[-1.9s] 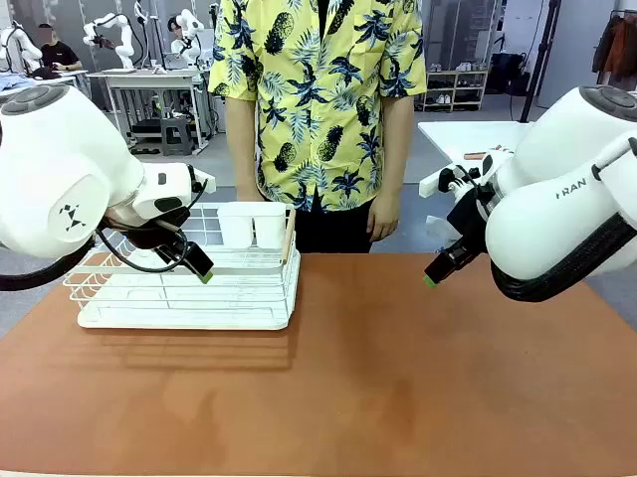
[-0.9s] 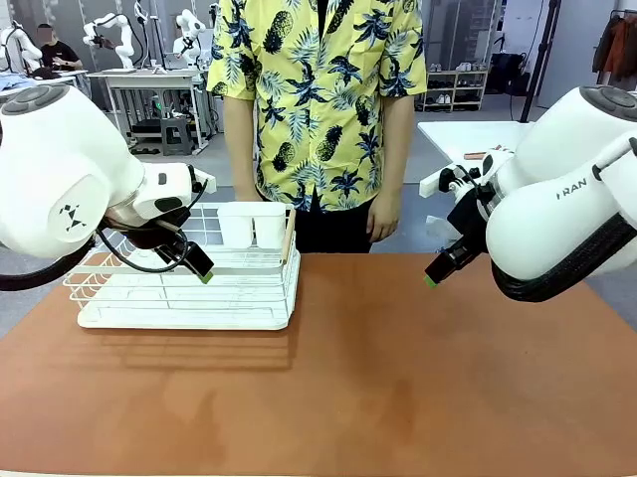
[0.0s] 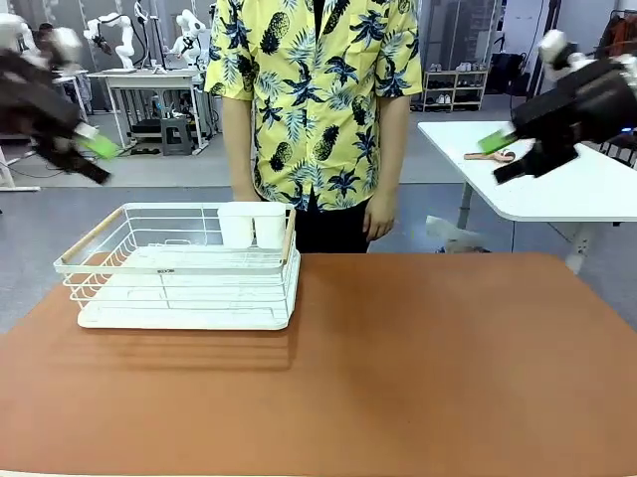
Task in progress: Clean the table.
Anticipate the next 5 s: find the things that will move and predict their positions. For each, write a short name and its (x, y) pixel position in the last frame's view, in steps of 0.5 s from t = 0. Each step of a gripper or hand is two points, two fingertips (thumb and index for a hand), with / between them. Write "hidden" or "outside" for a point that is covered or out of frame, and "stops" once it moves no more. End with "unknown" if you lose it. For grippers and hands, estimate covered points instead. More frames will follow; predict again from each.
pink-handled lint roller: (492, 155) (492, 155) (492, 155) (492, 155) (492, 155) (492, 155) (493, 152) (495, 148) (434, 156) (359, 159) (304, 142)
hand on the left: (263, 223)/(256, 236) (261, 223)/(254, 236) (258, 223)/(251, 236) (255, 223)/(248, 236) (265, 228)/(258, 240) (312, 222)/(306, 233) (321, 217)/(316, 227) (319, 213)/(315, 223) (304, 199)/(304, 210) (281, 180)/(285, 193) (261, 152)/(266, 167)
hand on the right: (364, 232)/(368, 241) (361, 231)/(365, 240) (358, 230)/(362, 240) (354, 224)/(357, 234) (357, 209)/(359, 217) (436, 158)/(446, 159) (465, 148)/(477, 147) (476, 151)/(489, 150) (413, 155)/(424, 164) (343, 154)/(349, 173) (319, 134)/(319, 153)
robot's left gripper: (109, 157)/(106, 181) outside outside outside stops
robot's right gripper: (496, 177)/(485, 147) outside outside stops

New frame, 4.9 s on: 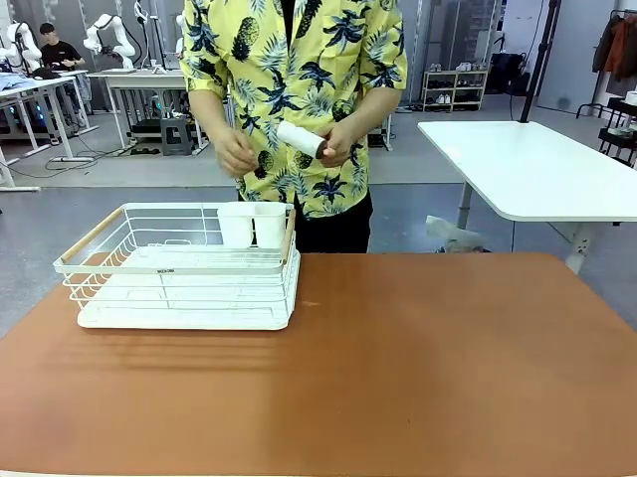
pink-handled lint roller: (308, 141) (291, 146) (315, 158) (228, 167) (175, 171) (177, 168) (174, 167) (160, 170) (146, 172) (134, 175) (134, 174)
hand on the left: (252, 155)/(256, 168) (296, 142)/(305, 161) (324, 142)/(318, 169) (234, 158)/(216, 178) (179, 166)/(153, 183) (181, 163)/(156, 179) (178, 161)/(156, 178) (164, 163)/(144, 181) (150, 166)/(131, 184) (140, 169)/(121, 187) (139, 167)/(118, 184)
hand on the right: (320, 134)/(321, 155) (312, 132)/(307, 147) (352, 145)/(342, 161) (406, 208)/(406, 220) (423, 246)/(429, 255) (412, 247)/(420, 255) (411, 246)/(420, 254) (397, 246)/(404, 253) (383, 245)/(389, 253) (376, 244)/(381, 252) (377, 244)/(382, 252)
robot's left gripper: outside outside outside outside outside outside (18, 100)/(2, 160) (79, 112)/(57, 166) (111, 127)/(88, 178) (118, 137)/(95, 186) (122, 151)/(111, 178)

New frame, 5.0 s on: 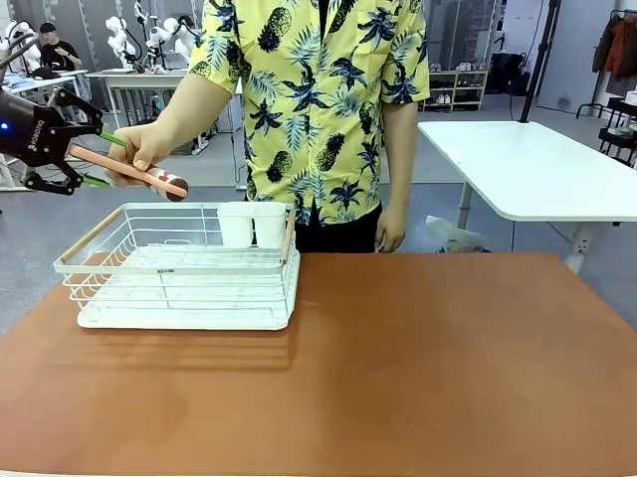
white wire dish rack: (183, 267) (183, 267) (183, 267) (183, 267) (183, 267) (183, 267) (183, 267) (183, 267) (215, 244) (277, 216) (344, 196)
hand on the left: (139, 167)/(118, 184) (138, 161)/(118, 185) (149, 164)/(135, 185) (195, 191)/(188, 203) (241, 221)/(234, 235) (230, 227)/(224, 241) (158, 232)/(148, 248) (119, 235)/(104, 257) (154, 219)/(138, 244) (206, 199)/(194, 225) (257, 183)/(249, 212)
hand on the right: (377, 244)/(382, 252) (378, 244)/(383, 252) (379, 244)/(382, 252) (373, 245)/(378, 253) (367, 247)/(374, 253) (361, 245)/(366, 252) (322, 247)/(330, 264) (296, 244)/(305, 274) (321, 224)/(330, 256) (369, 200)/(377, 229) (420, 178)/(422, 206)
robot's left gripper: (122, 151)/(111, 178) (118, 157)/(114, 165) stops

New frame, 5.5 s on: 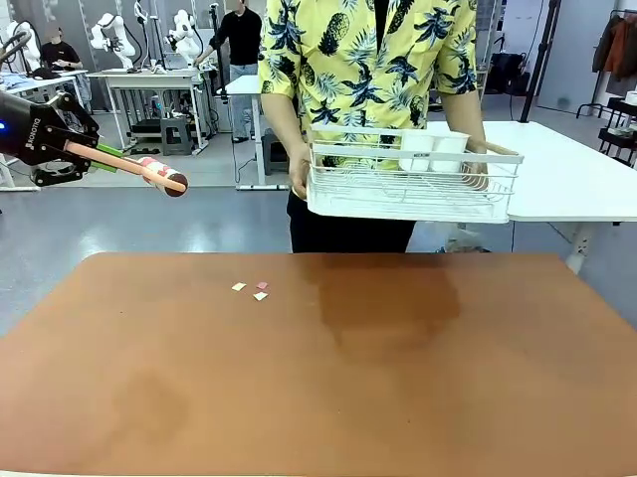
pink-handled lint roller: (133, 169) (121, 158) (116, 186) (110, 214) (135, 257) (162, 279) (161, 267) (166, 280) (168, 281) (199, 282) (285, 288)
white wire dish rack: (411, 175) (376, 179) (331, 173) (286, 167) (298, 166) (317, 171) stops
hand on the left: (308, 168)/(305, 199) (284, 165)/(280, 192) (251, 155)/(247, 184) (218, 145)/(214, 177) (233, 141)/(226, 174) (253, 147)/(244, 179) stops
hand on the right: (470, 155)/(468, 183) (448, 169)/(443, 195) (409, 162)/(407, 190) (369, 156)/(370, 185) (383, 157)/(384, 186) (402, 159)/(402, 187) stops
robot's left gripper: (118, 155)/(114, 166) (106, 144)/(100, 154) (97, 197)/(91, 202) (99, 197)/(92, 202) (117, 241)/(110, 245) (150, 264)/(144, 268) (151, 252)/(145, 257) (155, 264)/(150, 269) (157, 265)/(151, 270) (171, 265)/(166, 271) (274, 272)/(269, 279)

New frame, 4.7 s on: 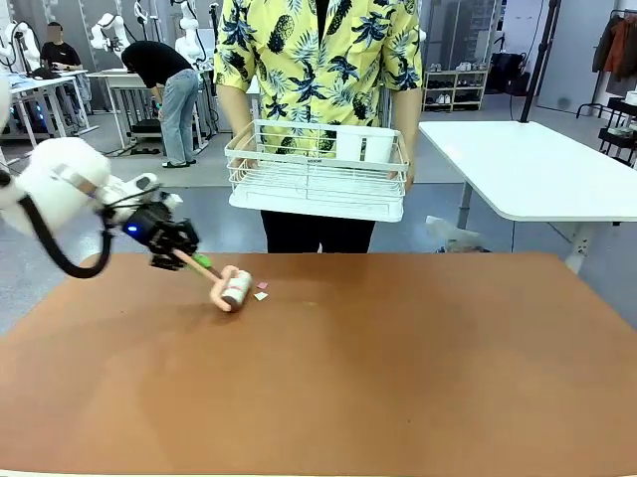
pink-handled lint roller: (219, 283) (328, 291) (294, 256) (260, 222) (206, 196) (96, 203) (91, 201) (85, 198) stops
white wire dish rack: (317, 172) (316, 170) (311, 169) (306, 169) (302, 168) (298, 170) (295, 172) (292, 175) (295, 190) (309, 223) (311, 257)
pink paper scrap: (262, 285) hidden hidden hidden hidden (124, 204) (118, 202) (111, 201) stops
hand on the left: (252, 147)/(243, 179) (252, 147)/(243, 178) (248, 145)/(239, 176) (245, 144)/(236, 175) (241, 142)/(232, 174) (236, 145)/(227, 177) (229, 151)/(222, 181) (222, 157)/(218, 186) (220, 171)/(215, 202) (225, 200)/(214, 234) (215, 224)/(208, 253)
hand on the right: (402, 163)/(401, 191) (401, 160)/(400, 188) (396, 159)/(395, 187) (391, 158)/(390, 186) (386, 157)/(385, 185) (381, 159)/(379, 186) (375, 157)/(375, 185) (370, 156)/(371, 183) (373, 165)/(373, 191) (389, 191)/(383, 216) (411, 225)/(416, 254)
robot's left gripper: (203, 267)/(197, 272) (314, 277)/(308, 284) (314, 273)/(309, 279) (300, 208)/(295, 215) (192, 182)/(186, 189) (81, 180)/(70, 183) stops

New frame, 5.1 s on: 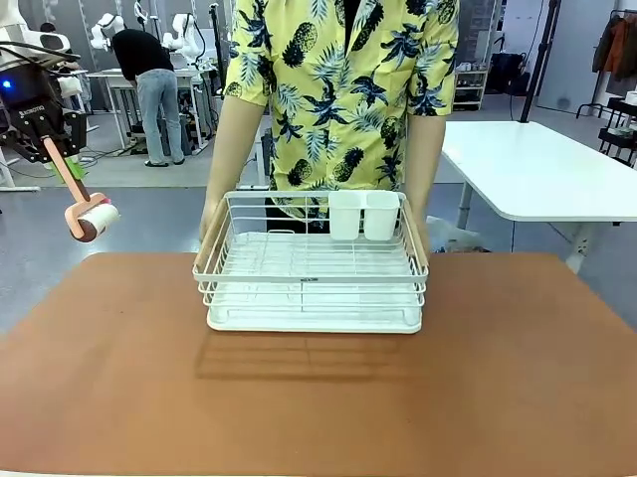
pink-handled lint roller: (82, 197) (82, 197) (82, 197) (83, 197) (93, 198) (123, 205) (138, 222) (148, 241) (153, 256) (151, 264) (148, 272)
pink paper scrap: (108, 201) (108, 201) (108, 201) (108, 201) hidden hidden hidden hidden hidden hidden (130, 262)
hand on the left: (213, 229)/(207, 257) (220, 234)/(211, 256) (250, 231)/(241, 248) (269, 231)/(263, 243) (266, 225)/(261, 237) (279, 221)/(275, 235) (281, 220)/(277, 233) (281, 219)/(277, 232) (279, 219)/(275, 231) (276, 220)/(272, 232) (272, 220)/(268, 232)
hand on the right: (415, 232)/(423, 261) (414, 233)/(422, 256) (408, 231)/(413, 246) (410, 234)/(415, 247) (403, 229)/(407, 242) (382, 224)/(386, 237) (374, 221)/(378, 235) (369, 218)/(372, 232) (368, 217)/(371, 231) (374, 218)/(377, 232) (381, 218)/(384, 232)
robot's left gripper: (79, 179)/(68, 182) (79, 179)/(68, 182) (79, 179)/(68, 182) (79, 179)/(68, 182) (88, 180)/(75, 183) (114, 185)/(107, 189) (132, 216)/(127, 222) (141, 232)/(137, 239) (150, 232)/(138, 252) (147, 236)/(129, 263) (131, 239)/(105, 264)

